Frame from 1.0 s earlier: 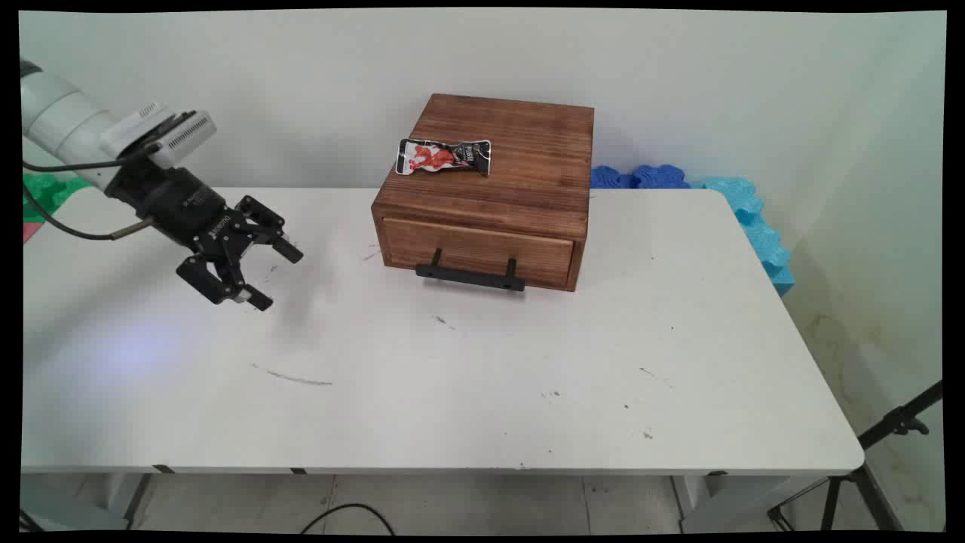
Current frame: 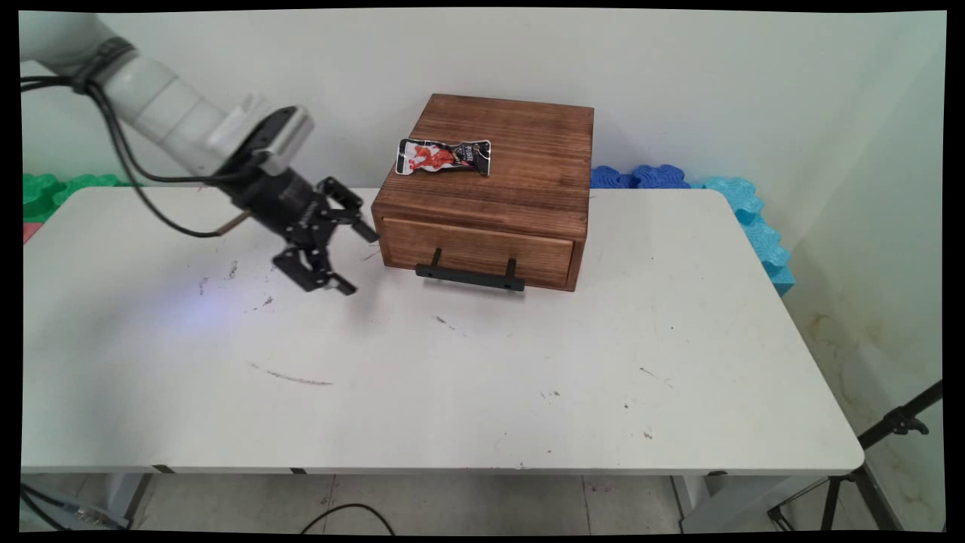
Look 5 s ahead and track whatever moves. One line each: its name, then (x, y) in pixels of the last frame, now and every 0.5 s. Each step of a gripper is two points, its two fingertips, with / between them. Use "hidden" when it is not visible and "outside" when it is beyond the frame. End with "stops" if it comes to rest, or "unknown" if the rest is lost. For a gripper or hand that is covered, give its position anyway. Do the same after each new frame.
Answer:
wooden drawer with black handle: (485, 204) (485, 204) (485, 204) (485, 204) (485, 204) (485, 204) (484, 209) (482, 220) (479, 236) (475, 253) (472, 271)
blue box: hidden hidden hidden hidden hidden hidden hidden hidden (462, 248) (457, 268) (451, 288)
black robot gripper: (374, 238)/(353, 291) (427, 238)/(408, 291) (457, 248)/(443, 302) (468, 258)/(457, 311) (472, 265)/(464, 317) (476, 272)/(470, 324) (473, 281)/(467, 336) (467, 297)/(460, 353) (459, 318)/(451, 378) (450, 342)/(441, 405) (441, 366)/(431, 433)

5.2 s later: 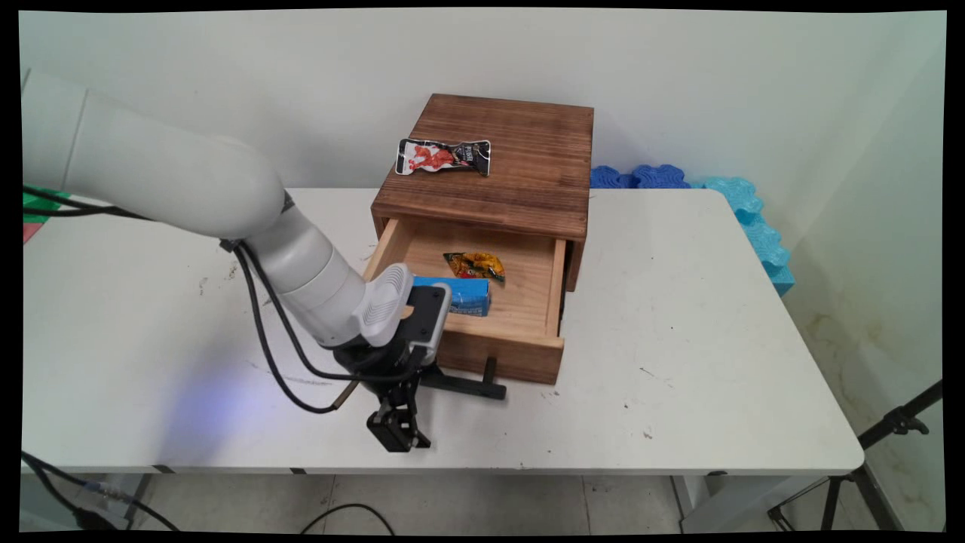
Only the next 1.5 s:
wooden drawer with black handle: (470, 278) (467, 291) (464, 305) (462, 314)
blue box: (449, 296) (445, 310) (440, 324) (438, 332)
yellow snack packet: (475, 267) (472, 280) (469, 291) (466, 299)
black robot gripper: (437, 376)/(427, 443) (434, 396)/(423, 468) (431, 415)/(421, 490) (429, 427)/(418, 504)

